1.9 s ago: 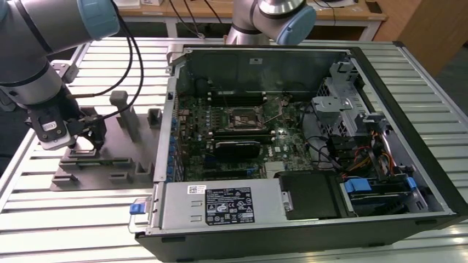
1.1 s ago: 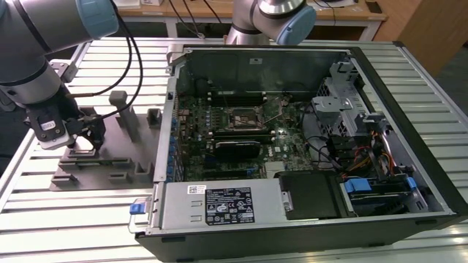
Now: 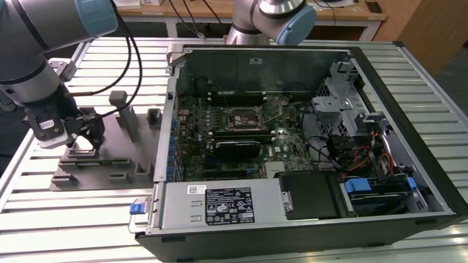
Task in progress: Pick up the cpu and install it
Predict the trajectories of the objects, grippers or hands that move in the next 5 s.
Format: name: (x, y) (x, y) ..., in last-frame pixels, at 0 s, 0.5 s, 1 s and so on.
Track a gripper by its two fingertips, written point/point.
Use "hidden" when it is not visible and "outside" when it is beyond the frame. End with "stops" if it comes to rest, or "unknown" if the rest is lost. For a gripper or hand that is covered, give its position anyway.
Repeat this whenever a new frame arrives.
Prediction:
silver square CPU: (84, 145) (84, 145) (84, 145) (84, 145) (84, 145) (84, 145) (83, 145) (82, 144) (80, 141) (77, 137) (72, 131)
gripper: (99, 148)/(75, 147) (98, 148)/(74, 147) (99, 149)/(75, 148) (99, 149)/(75, 148) (99, 149)/(75, 148) (99, 149)/(75, 148) (97, 149)/(77, 148) (97, 149)/(77, 148) (95, 146)/(75, 145) (93, 143)/(72, 142) (89, 138)/(68, 137)

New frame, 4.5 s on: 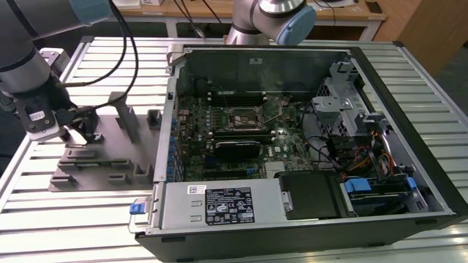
silver square CPU: (77, 137) (72, 131) (67, 126) (62, 120) (58, 114) (54, 108) (49, 103) (45, 97) (40, 91) (36, 86) (32, 80)
gripper: (93, 143)/(72, 142) (89, 138)/(68, 137) (85, 132)/(63, 131) (80, 125)/(58, 124) (76, 119)/(53, 118) (73, 113)/(49, 112) (70, 109)/(45, 108) (66, 103)/(41, 102) (62, 98)/(37, 96) (59, 92)/(33, 91) (55, 87)/(29, 86)

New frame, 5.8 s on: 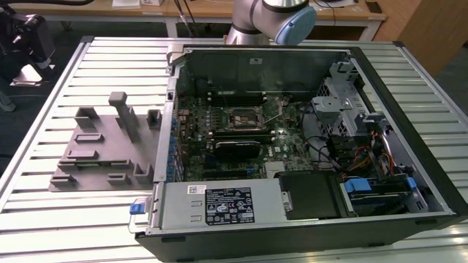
silver square CPU: (28, 75) (33, 75) (39, 75) (44, 75) (49, 75) (53, 75) (58, 75) (63, 75) (68, 75) (72, 75) (76, 75)
gripper: (53, 83)/(26, 82) (55, 83)/(28, 82) (63, 83)/(36, 82) (67, 83)/(40, 82) (71, 83)/(44, 82) (75, 83)/(48, 82) (80, 83)/(53, 82) (85, 83)/(58, 82) (90, 83)/(63, 81) (94, 83)/(67, 81) (97, 83)/(70, 81)

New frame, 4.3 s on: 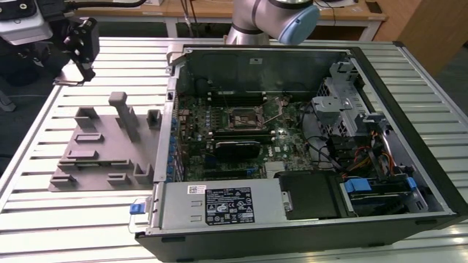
silver square CPU: (71, 75) (75, 75) (79, 75) (82, 75) (87, 74) (94, 74) (101, 74) (108, 74) (117, 74) (127, 74) (136, 74)
gripper: (92, 83)/(65, 81) (96, 83)/(69, 81) (100, 83)/(72, 81) (103, 83)/(75, 81) (107, 83)/(80, 81) (113, 83)/(86, 81) (120, 83)/(93, 81) (128, 83)/(101, 81) (136, 83)/(109, 80) (145, 83)/(118, 80) (153, 83)/(127, 80)

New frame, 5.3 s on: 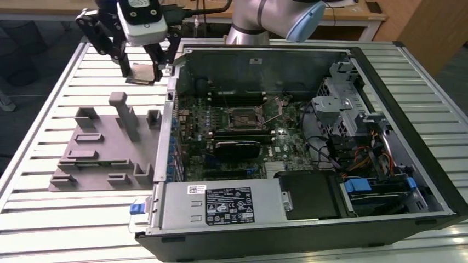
silver square CPU: (141, 74) (150, 74) (159, 73) (168, 73) (177, 73) (188, 73) (199, 74) (209, 74) (213, 76) (214, 78) (216, 80)
gripper: (158, 83)/(132, 80) (167, 83)/(140, 80) (175, 83)/(149, 80) (184, 83)/(158, 79) (194, 83)/(168, 79) (204, 83)/(178, 79) (214, 83)/(188, 79) (223, 83)/(198, 79) (227, 84)/(202, 80) (228, 87)/(203, 83) (229, 89)/(204, 85)

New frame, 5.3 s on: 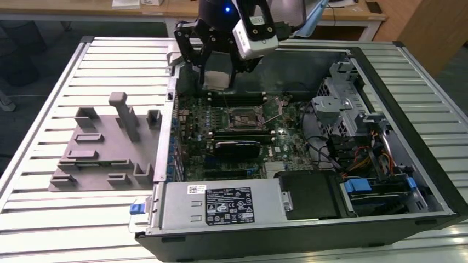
silver square CPU: (216, 81) (219, 82) (224, 83) (227, 84) (230, 85) (231, 88) (232, 89) (233, 89) (233, 90) stops
gripper: (229, 90)/(205, 87) (232, 91)/(208, 88) (236, 91)/(212, 89) (240, 92)/(216, 90) (242, 94)/(218, 92) (243, 96)/(219, 95) (243, 97)/(220, 95) (244, 97)/(221, 95) (245, 97)/(222, 96) stops

